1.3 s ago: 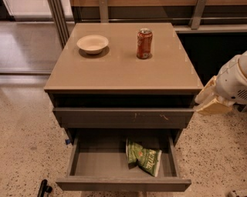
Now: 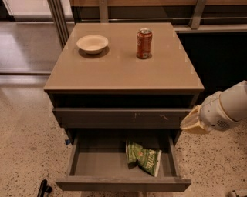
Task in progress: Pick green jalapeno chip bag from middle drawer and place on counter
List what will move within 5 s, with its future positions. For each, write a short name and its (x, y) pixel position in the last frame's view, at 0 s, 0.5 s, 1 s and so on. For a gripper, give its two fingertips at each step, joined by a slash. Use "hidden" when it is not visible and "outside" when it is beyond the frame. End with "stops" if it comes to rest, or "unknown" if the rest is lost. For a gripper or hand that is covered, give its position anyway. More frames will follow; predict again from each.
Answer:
robot gripper: (181, 125)/(181, 129) (170, 135)/(170, 139) (159, 146)/(159, 150) (156, 149)/(157, 153) (149, 153)/(150, 157) (145, 156)/(145, 160) (146, 157)/(146, 160) (145, 156)/(145, 160) (147, 148)/(142, 166) (146, 144)/(141, 170) (144, 143)/(138, 170)

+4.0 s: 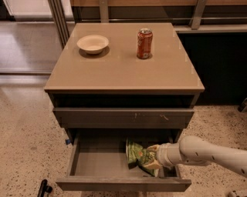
green jalapeno chip bag: (144, 157) (144, 157) (144, 157) (143, 157) (141, 158) (140, 159) (138, 158) (136, 156) (135, 153) (135, 149) (129, 138)
robot gripper: (147, 148)/(142, 166) (146, 144)/(141, 170) (144, 143)/(138, 170) (141, 146)/(135, 167) (139, 149)/(135, 163) (138, 151)/(135, 162) (135, 150)/(133, 161) (133, 148)/(130, 160) (133, 144)/(130, 156) (133, 140)/(129, 153) (127, 128)/(123, 142)

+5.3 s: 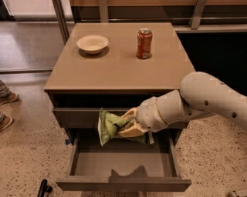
green jalapeno chip bag: (124, 128) (123, 123) (120, 108) (122, 105) (127, 91) (130, 72) (129, 57) (126, 55) (126, 60) (126, 64) (125, 65)
robot gripper: (121, 117)/(118, 133) (120, 112)/(116, 128) (117, 95)/(112, 114) (119, 91)/(115, 110) (123, 79)/(120, 97) (128, 60)/(123, 77) (129, 45)/(123, 62) (126, 44)/(120, 60) (127, 49)/(120, 64) (127, 53)/(120, 67) (126, 54)/(120, 68)

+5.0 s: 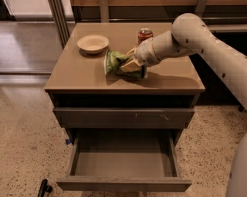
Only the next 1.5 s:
robot gripper: (126, 54)/(120, 68) (126, 54)/(120, 68) (126, 51)/(120, 74) (127, 48)/(121, 80)

